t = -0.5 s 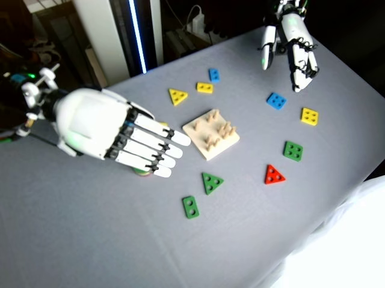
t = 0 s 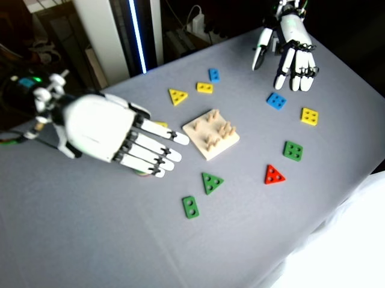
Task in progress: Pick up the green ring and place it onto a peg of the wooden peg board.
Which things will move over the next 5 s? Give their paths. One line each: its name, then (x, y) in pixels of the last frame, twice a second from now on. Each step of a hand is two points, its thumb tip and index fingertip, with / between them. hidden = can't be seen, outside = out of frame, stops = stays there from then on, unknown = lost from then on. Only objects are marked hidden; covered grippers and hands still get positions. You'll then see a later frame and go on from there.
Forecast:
green ring: (142, 167) hidden hidden hidden hidden hidden hidden hidden hidden (196, 127) (196, 127)
left robot hand: (152, 122)/(188, 142) (147, 138)/(176, 155) (143, 155)/(164, 169) (147, 155)/(162, 166) (174, 133)/(189, 140) (199, 114)/(215, 114) (198, 116)/(212, 117) (197, 117)/(211, 118) (198, 114)/(218, 116) (195, 105)/(228, 108) (159, 87)/(223, 83)
right robot hand: (254, 69)/(277, 88) (254, 70)/(276, 88) (253, 70)/(276, 89) (253, 70)/(279, 89) (253, 70)/(278, 89) (252, 71)/(276, 90) (252, 71)/(276, 90) (252, 71)/(275, 90) (252, 71)/(275, 90) (255, 69)/(282, 87) (266, 56)/(306, 70)

